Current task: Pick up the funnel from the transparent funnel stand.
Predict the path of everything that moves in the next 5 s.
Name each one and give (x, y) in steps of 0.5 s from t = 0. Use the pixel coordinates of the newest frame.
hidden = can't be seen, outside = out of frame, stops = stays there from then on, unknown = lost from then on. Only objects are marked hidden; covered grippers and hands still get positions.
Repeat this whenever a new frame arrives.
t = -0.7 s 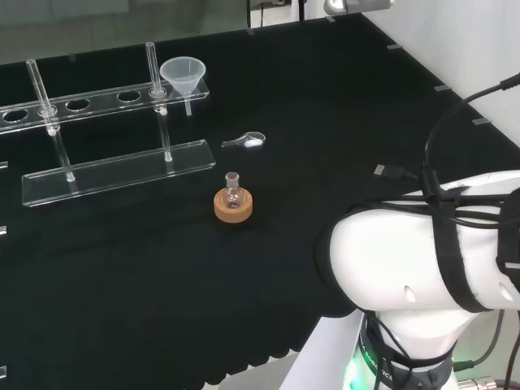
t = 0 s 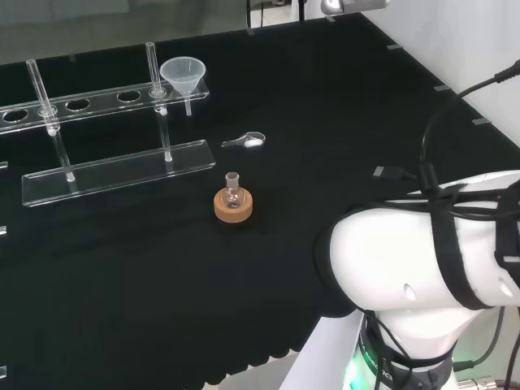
robot's hand: outside outside outside outside outside (171, 26) (167, 53) (171, 63) (176, 69) (178, 71) (179, 74)

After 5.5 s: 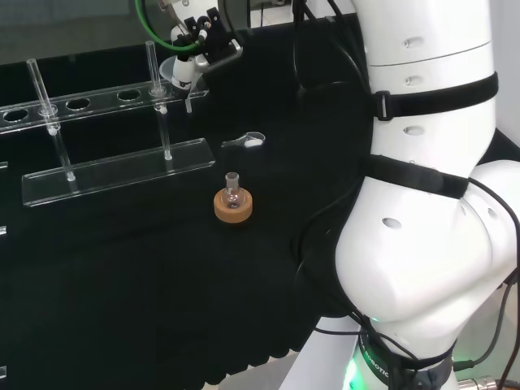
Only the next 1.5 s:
translucent plastic funnel: (183, 76) (182, 61) (181, 38) (182, 24)
robot's hand: (188, 75) (191, 63) (190, 38) (195, 24)

